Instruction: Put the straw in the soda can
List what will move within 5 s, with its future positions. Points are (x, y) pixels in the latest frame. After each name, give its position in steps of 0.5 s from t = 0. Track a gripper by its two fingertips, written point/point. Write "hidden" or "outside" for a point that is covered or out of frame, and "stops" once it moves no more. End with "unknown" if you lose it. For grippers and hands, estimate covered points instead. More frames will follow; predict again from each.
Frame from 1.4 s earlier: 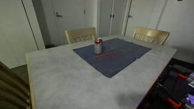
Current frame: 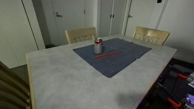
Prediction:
gripper: outside/(159, 2) (151, 7)/(151, 9) (145, 10)/(148, 12) (133, 14)/(137, 16) (121, 21)/(128, 22) (119, 26)/(127, 26) (120, 30)/(129, 30) (120, 38)/(129, 37) (120, 43)/(130, 41) (119, 42)/(129, 41) (116, 43)/(125, 44)

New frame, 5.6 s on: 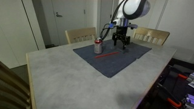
red straw: (107, 55) (107, 55) (107, 55) (107, 55) (107, 55) (107, 55) (107, 56) (108, 56) (113, 56) (119, 53) (120, 50)
gripper: (115, 46)/(123, 49) (117, 47)/(126, 50) (116, 48)/(126, 51) (116, 49)/(124, 52) (116, 52)/(122, 55) (116, 53)/(121, 55) (117, 53)/(118, 54) (118, 53)/(119, 54) (121, 51)/(122, 51) (130, 48)/(131, 48) (130, 42)/(131, 42)

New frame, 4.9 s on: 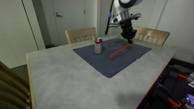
red straw: (120, 50) (120, 49) (118, 45) (118, 38) (118, 29) (113, 23) (110, 23) (109, 26) (108, 30) stops
gripper: (130, 44)/(131, 44) (130, 42)/(130, 42) (127, 37)/(128, 37) (126, 28)/(127, 28) (127, 17)/(127, 17) (122, 10)/(123, 10) (119, 11)/(119, 11) (117, 14)/(118, 15) (117, 18)/(118, 19) (115, 19)/(116, 20) (116, 17)/(116, 18)

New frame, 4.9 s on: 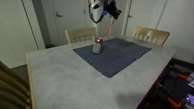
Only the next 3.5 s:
red straw: (107, 31) (108, 30) (104, 33) (105, 34) (102, 37) (101, 38) stops
gripper: (115, 18)/(116, 18) (115, 16)/(116, 16) (110, 19)/(111, 19) (110, 20)/(111, 20) (108, 21)/(110, 22) (104, 19)/(110, 20) (99, 18)/(109, 17) (95, 17)/(107, 15)

